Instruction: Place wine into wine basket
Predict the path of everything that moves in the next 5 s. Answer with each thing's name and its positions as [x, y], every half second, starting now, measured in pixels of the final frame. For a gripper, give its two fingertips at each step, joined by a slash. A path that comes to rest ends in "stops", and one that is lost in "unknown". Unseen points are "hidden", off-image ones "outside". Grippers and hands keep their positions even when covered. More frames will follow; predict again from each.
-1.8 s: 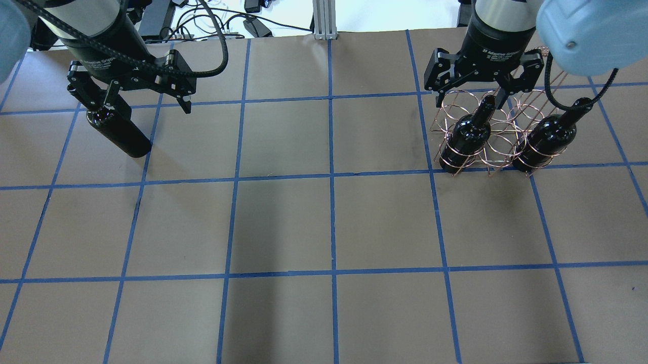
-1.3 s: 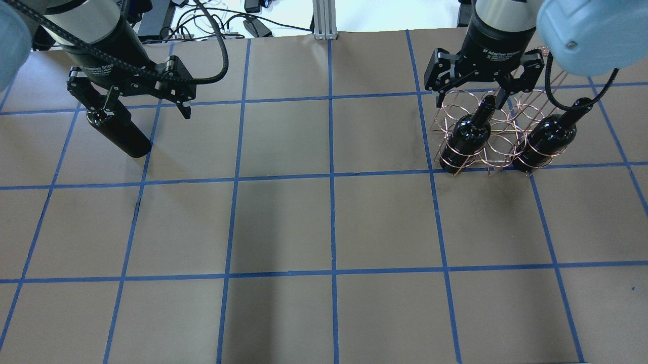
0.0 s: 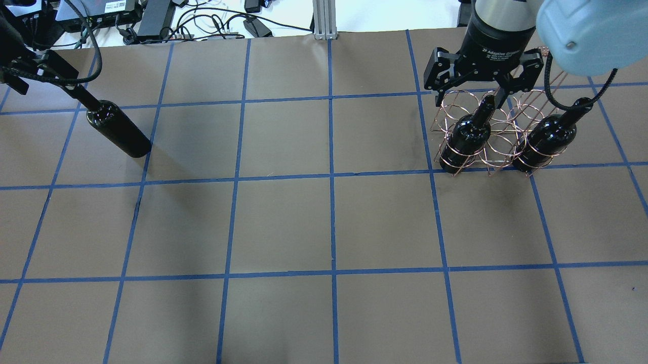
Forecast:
dark wine bottle: [115, 125] [115, 125] [115, 125] [115, 125] [115, 125] [115, 125] [114, 125] [114, 125] [112, 122] [156, 125] [214, 147]
robot's left gripper: [28, 90]/[76, 93] [34, 87]/[78, 91] [51, 89]/[92, 92] [59, 91]/[97, 94] [62, 91]/[97, 94] [67, 95]/[97, 97] [72, 96]/[95, 97] [78, 96]/[91, 97] [74, 90]/[88, 90] [115, 88]/[131, 87] [198, 117]/[215, 113]

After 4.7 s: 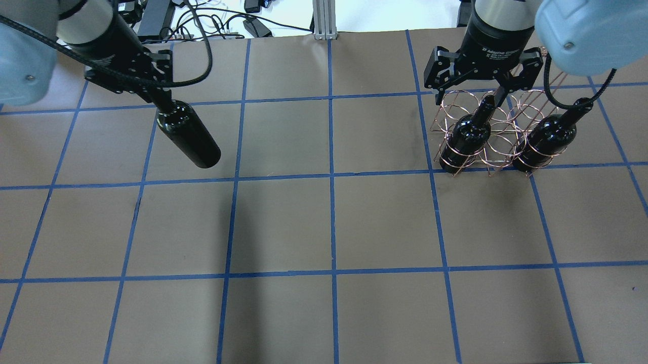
dark wine bottle: [186, 129] [236, 163] [286, 196] [307, 199] [312, 193] stops
robot's left gripper: [151, 98]/[167, 96] [233, 134]/[251, 130] [276, 174]/[292, 167] [293, 178]/[307, 170] [298, 172]/[312, 164] [301, 169]/[314, 161] [298, 168]/[312, 160] [298, 169]/[312, 161] [299, 170]/[313, 162] [293, 173]/[320, 157] [270, 154]/[315, 137]

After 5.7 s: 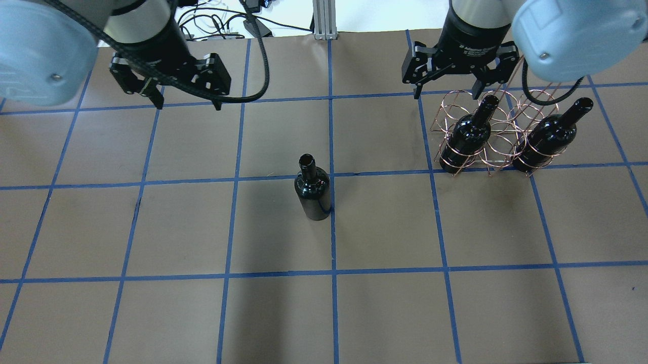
dark wine bottle: [313, 190] [313, 190] [313, 190] [313, 190] [313, 190] [312, 191] [315, 190] [355, 179] [394, 167] [434, 157] [481, 157]
robot's left gripper: [165, 105]/[218, 106] [115, 107]/[169, 111] [111, 110]/[165, 114] [108, 113]/[162, 117] [109, 114]/[163, 118] [108, 114]/[162, 118] [108, 115]/[162, 119] [109, 115]/[163, 118] [114, 116]/[169, 116] [137, 119]/[193, 115] [142, 122]/[198, 118]
robot's right gripper: [417, 94]/[471, 95] [342, 124]/[395, 123] [291, 155]/[340, 153] [284, 163]/[328, 160] [291, 168]/[324, 166] [294, 170]/[322, 169] [298, 173]/[314, 172] [307, 162]/[323, 161] [350, 135]/[368, 134] [437, 125]/[458, 125] [504, 116]/[524, 114]

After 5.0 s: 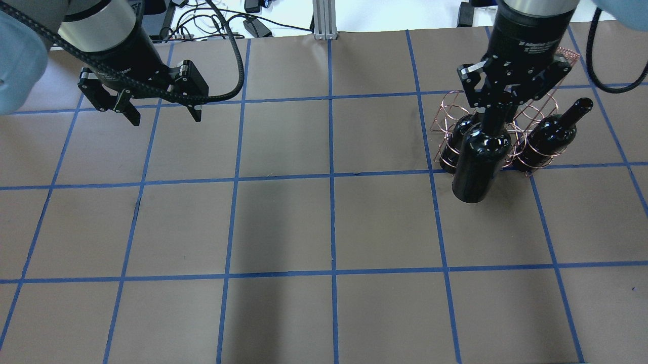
dark wine bottle: [482, 157] [520, 137] [545, 102] [535, 103] [531, 106] [527, 111] [523, 116] [519, 120] [518, 121] [516, 121] [513, 125]
robot's right gripper: [504, 116]/[525, 113] [544, 81]/[565, 76] [563, 67]/[582, 61] [553, 67]/[571, 62] [547, 71]/[564, 67] [543, 77]/[561, 72] [540, 81]/[557, 76] [534, 87]/[550, 83] [531, 93]/[546, 89] [528, 86]/[543, 82] [524, 93]/[539, 89]

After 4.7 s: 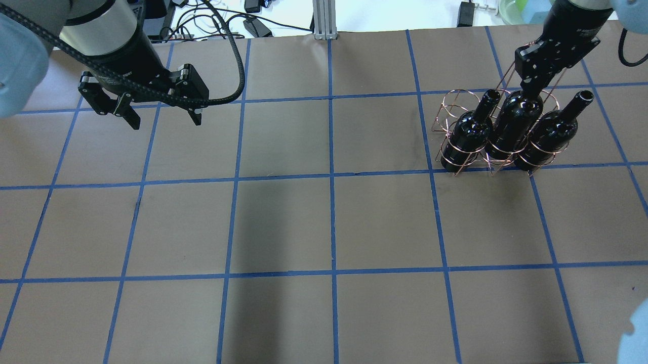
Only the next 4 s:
dark wine bottle: [515, 121] [511, 127] [506, 133] stops
robot's right gripper: [526, 87]/[541, 83] [522, 98]/[537, 94] [518, 106]/[533, 102] [516, 111]/[531, 107] [517, 110]/[536, 105] [522, 97]/[558, 88] [525, 83]/[579, 73] [477, 90]/[535, 85] [448, 98]/[505, 93]

